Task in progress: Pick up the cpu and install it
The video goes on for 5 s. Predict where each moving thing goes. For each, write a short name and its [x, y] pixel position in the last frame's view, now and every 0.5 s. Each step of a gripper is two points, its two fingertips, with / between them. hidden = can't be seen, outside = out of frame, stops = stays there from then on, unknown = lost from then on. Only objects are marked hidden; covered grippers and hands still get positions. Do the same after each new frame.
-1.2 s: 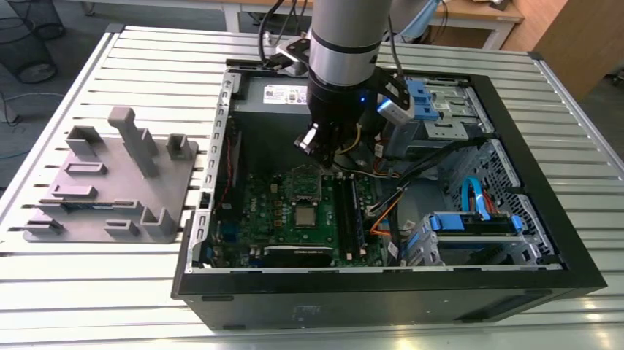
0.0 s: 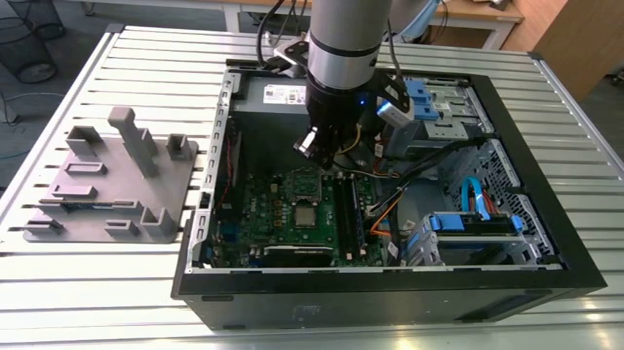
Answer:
metal CPU socket load plate: [306, 184] [306, 186] [305, 191] [305, 200] [305, 210] [305, 218] stops
gripper: [328, 170]/[327, 170] [328, 173]/[327, 174] [328, 177]/[328, 178] [328, 181]/[328, 182] stops

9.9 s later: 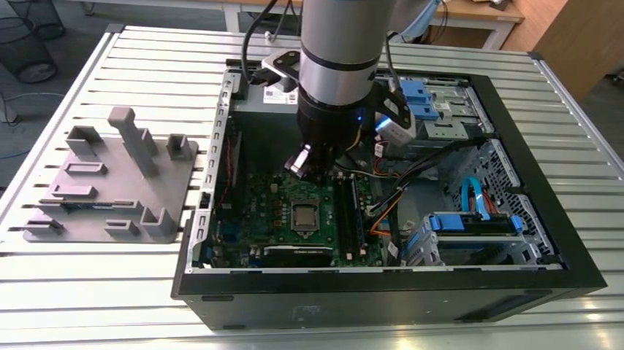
gripper: [322, 187]/[322, 188] [322, 184]/[321, 185] [322, 182]/[322, 182] [327, 181]/[327, 182] [329, 178]/[328, 178] [329, 174]/[328, 174] [330, 172]/[330, 172] [331, 170]/[331, 170] stops

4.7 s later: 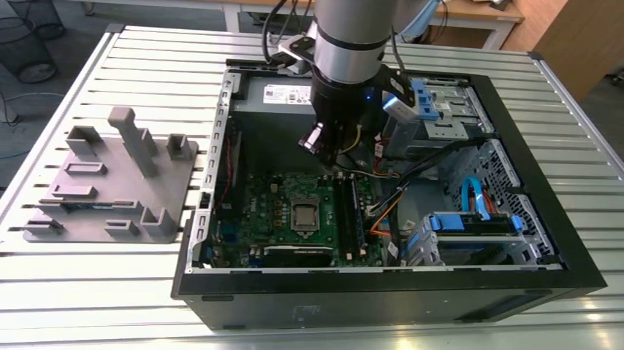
gripper: [330, 167]/[330, 167] [330, 165]/[330, 166] [330, 166]/[330, 166] [329, 168]/[329, 168] [329, 170]/[329, 171] [328, 173]/[328, 174] [327, 177]/[327, 178] [328, 184]/[328, 184] [328, 192]/[328, 192] stops

